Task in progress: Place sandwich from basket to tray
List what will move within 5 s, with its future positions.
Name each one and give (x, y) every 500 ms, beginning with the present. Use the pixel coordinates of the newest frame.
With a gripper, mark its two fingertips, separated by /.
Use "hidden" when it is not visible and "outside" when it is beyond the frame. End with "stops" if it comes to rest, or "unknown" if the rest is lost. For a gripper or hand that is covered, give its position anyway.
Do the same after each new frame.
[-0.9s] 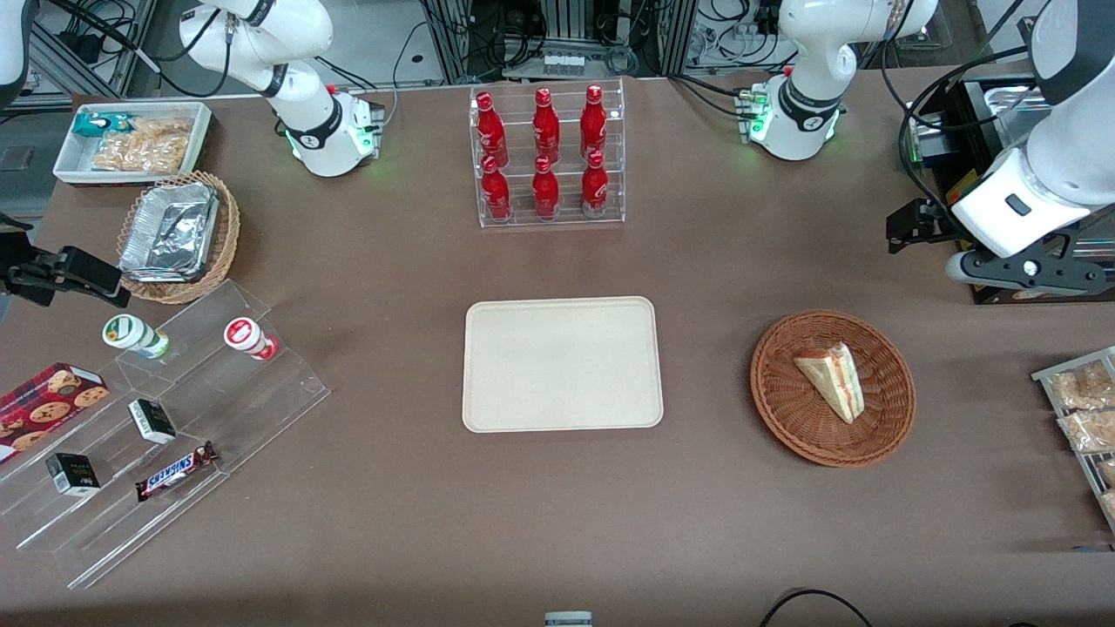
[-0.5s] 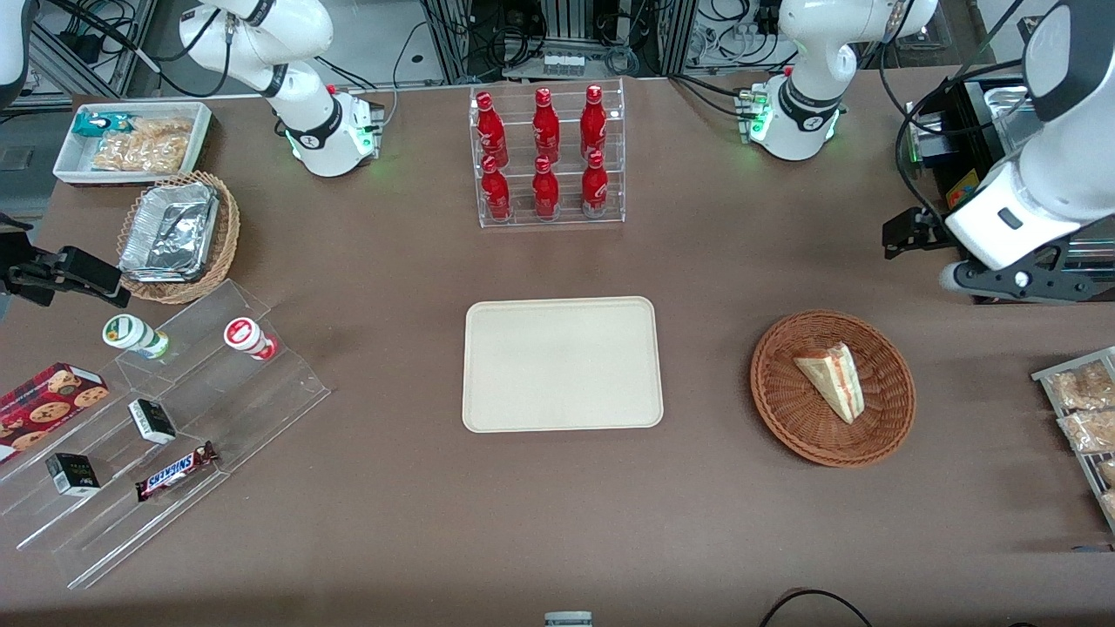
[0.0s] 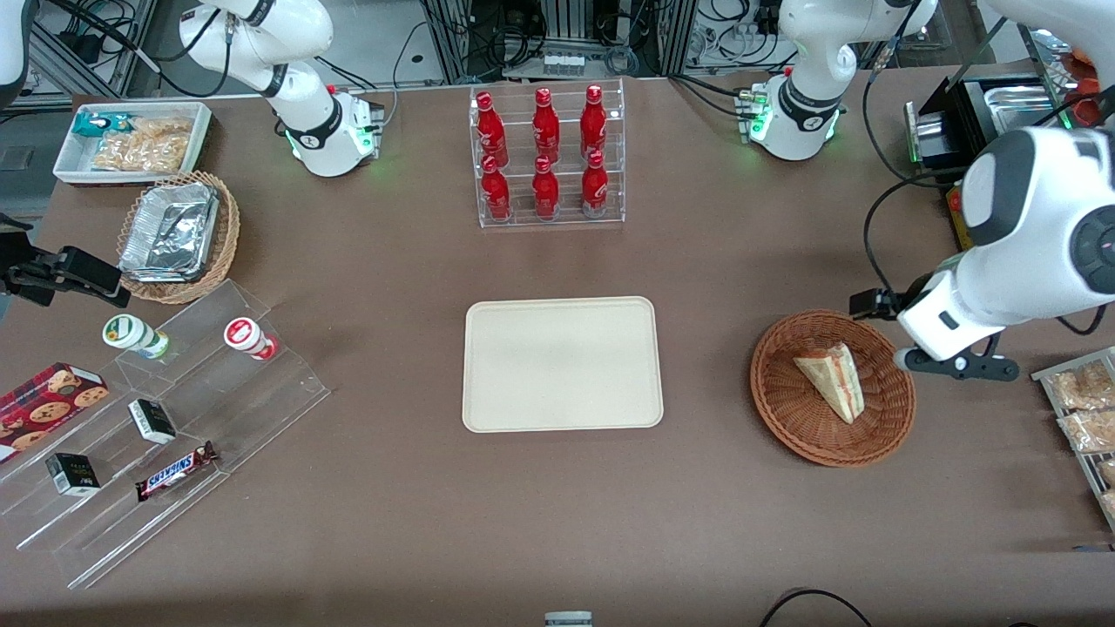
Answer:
wedge sandwich: (833, 380) (833, 380) (833, 380) (833, 380) (833, 380) (828, 387) (742, 387) (643, 378) (594, 371) (574, 367) (564, 364)
gripper: (858, 314)/(919, 321) (829, 345)/(883, 344) (821, 360)/(867, 345) (819, 377)/(855, 350) (818, 378)/(840, 359) (830, 372)/(839, 369) (740, 371)/(749, 370) (640, 356)/(648, 355) (584, 351)/(592, 350) (570, 352)/(577, 351) (557, 351)/(565, 350)

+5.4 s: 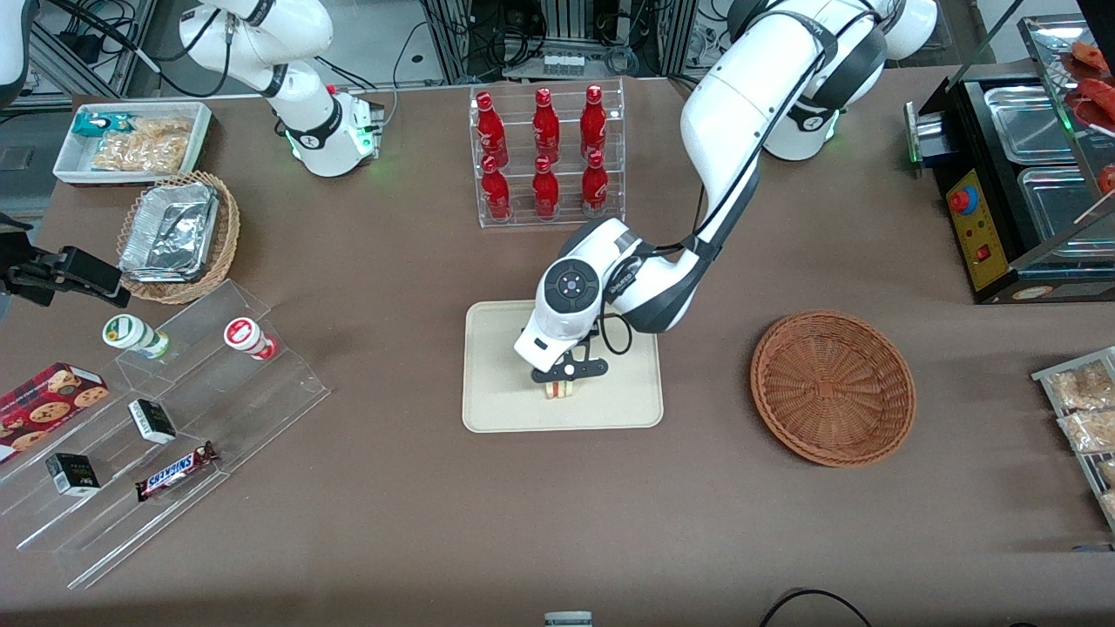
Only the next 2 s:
gripper: (551, 344)/(564, 342) (538, 348)/(584, 342) (601, 340)/(656, 326) (684, 358)/(739, 337) (772, 347)/(830, 330)

